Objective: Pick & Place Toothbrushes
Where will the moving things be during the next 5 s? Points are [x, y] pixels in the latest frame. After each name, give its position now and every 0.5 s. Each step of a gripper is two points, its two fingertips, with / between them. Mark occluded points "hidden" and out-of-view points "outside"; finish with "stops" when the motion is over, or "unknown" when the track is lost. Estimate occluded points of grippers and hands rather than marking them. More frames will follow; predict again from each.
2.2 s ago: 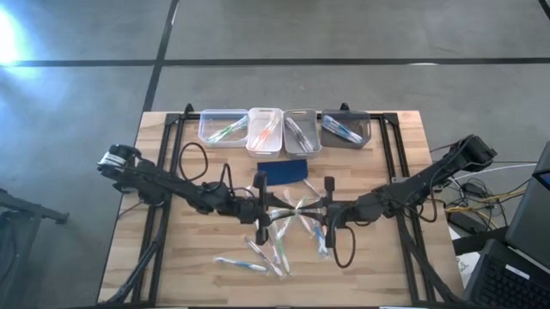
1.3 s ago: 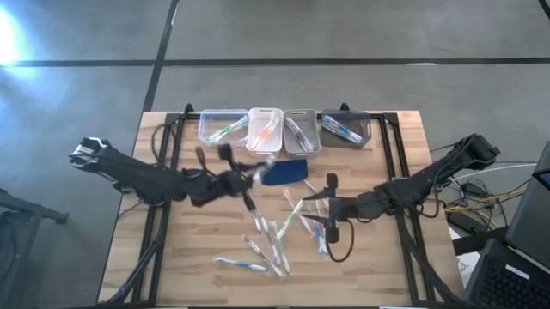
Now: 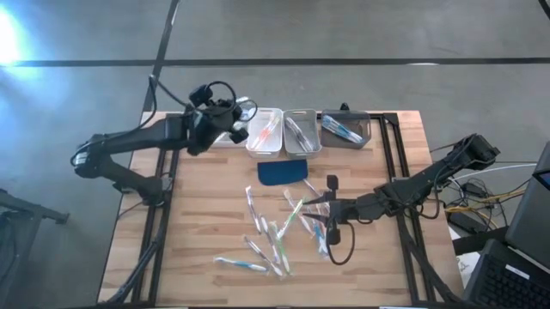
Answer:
green wrapped toothbrush: [229, 118] [233, 113] [231, 118] [227, 123] [225, 126] stops
robot's left gripper: [233, 99]/[234, 100] [233, 101]/[234, 102] [229, 108]/[230, 109] [224, 113]/[225, 114] [222, 116]/[223, 117] [217, 121]/[218, 122] [221, 126]/[222, 127] [223, 130]/[224, 131] [222, 127]/[225, 132] stops

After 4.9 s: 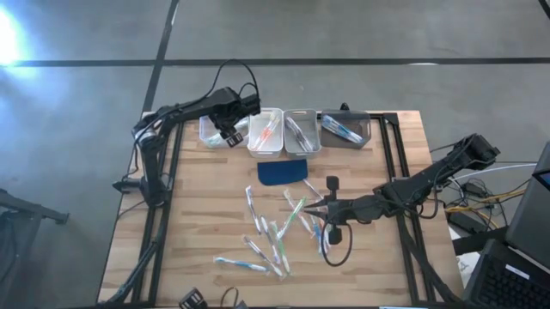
robot's left gripper: [216, 124]/[221, 131] [225, 136]/[228, 145] [225, 172]/[227, 182] [233, 221]/[231, 231] [237, 243]/[235, 254] [234, 252]/[231, 263] [229, 257]/[226, 267] [226, 256]/[223, 266] [224, 259]/[223, 262] stops

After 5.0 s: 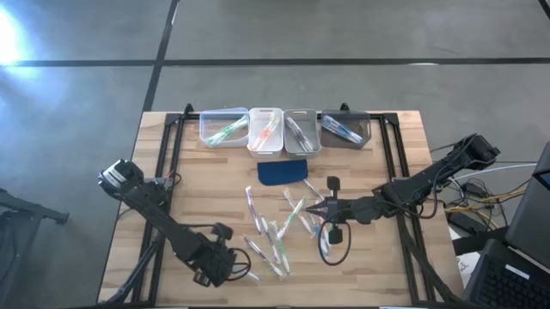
blue wrapped toothbrush: [236, 266] [245, 253] [252, 240] [263, 225] [269, 214] [276, 202] [280, 195] [282, 190] stops
robot's left gripper: [223, 257]/[222, 259] [238, 241]/[237, 243] [248, 227]/[247, 228] [255, 211]/[253, 211] [264, 194]/[262, 194] [269, 187]/[268, 187] [273, 183]/[271, 183] [275, 179]/[273, 180] stops
robot's right gripper: [306, 210]/[306, 209] [306, 210]/[306, 209] [306, 210]/[306, 209] [303, 211]/[303, 210] [294, 213]/[294, 211] [292, 208]/[293, 202] [292, 209]/[293, 198] [290, 203]/[292, 192] [289, 198]/[290, 193] stops

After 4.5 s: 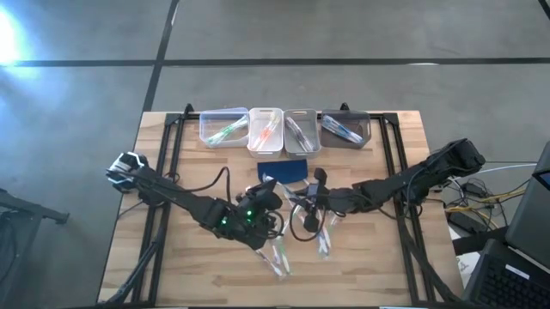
blue wrapped toothbrush: [283, 190] [283, 190] [284, 190] [294, 177] [311, 155] [328, 135] [343, 124] stops
robot's left gripper: [275, 179]/[273, 179] [276, 179]/[272, 180] [263, 165]/[258, 169] [225, 155]/[230, 167] [231, 165]/[237, 176] [245, 168]/[249, 181] stops
robot's right gripper: [289, 198]/[290, 193] [290, 196]/[290, 195] [290, 196]/[290, 195] [293, 183]/[293, 182] [309, 158]/[309, 157] [336, 141]/[337, 140] [352, 133]/[353, 132] [360, 133]/[360, 132] [353, 127]/[354, 127] [353, 131]/[353, 131] [352, 131]/[352, 131]

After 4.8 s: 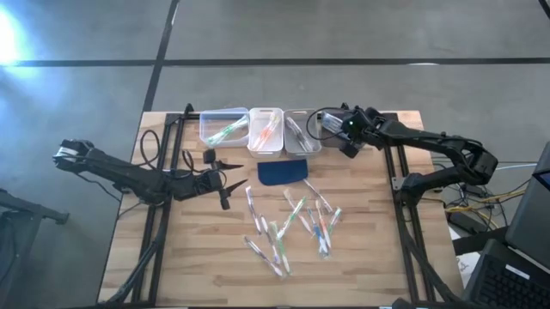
robot's right gripper: [352, 132]/[353, 131] [352, 134]/[353, 133] [352, 134]/[352, 134] [350, 136]/[351, 135] [352, 130]/[354, 126] [351, 128]/[353, 125] [351, 124]/[352, 121] [351, 131]/[354, 126] [349, 126]/[355, 118] [343, 116]/[350, 109] [327, 125]/[331, 120]

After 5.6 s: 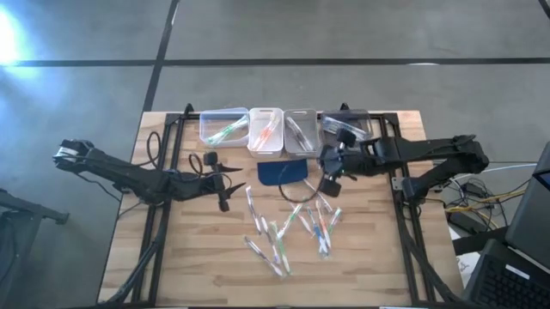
gray wrapped toothbrush: [253, 209] [253, 209] [253, 209] [253, 209] [253, 209] [253, 210] [250, 210] [244, 208] [245, 210] [259, 195] [273, 184]
robot's left gripper: [242, 169]/[246, 182] [247, 193]/[243, 205] [251, 201]/[245, 211] [256, 207]/[248, 216] [256, 207]/[248, 215] [248, 211]/[242, 217] [239, 212]/[237, 215] [235, 213]/[234, 214] [229, 204]/[229, 205] [256, 191]/[256, 192] [282, 188]/[281, 189]
robot's right gripper: [319, 161]/[320, 159] [319, 170]/[319, 168] [319, 170]/[319, 169] [322, 172]/[322, 172] [326, 176]/[326, 176] [325, 176]/[325, 176] [325, 176]/[325, 176] [325, 176]/[325, 176] stops

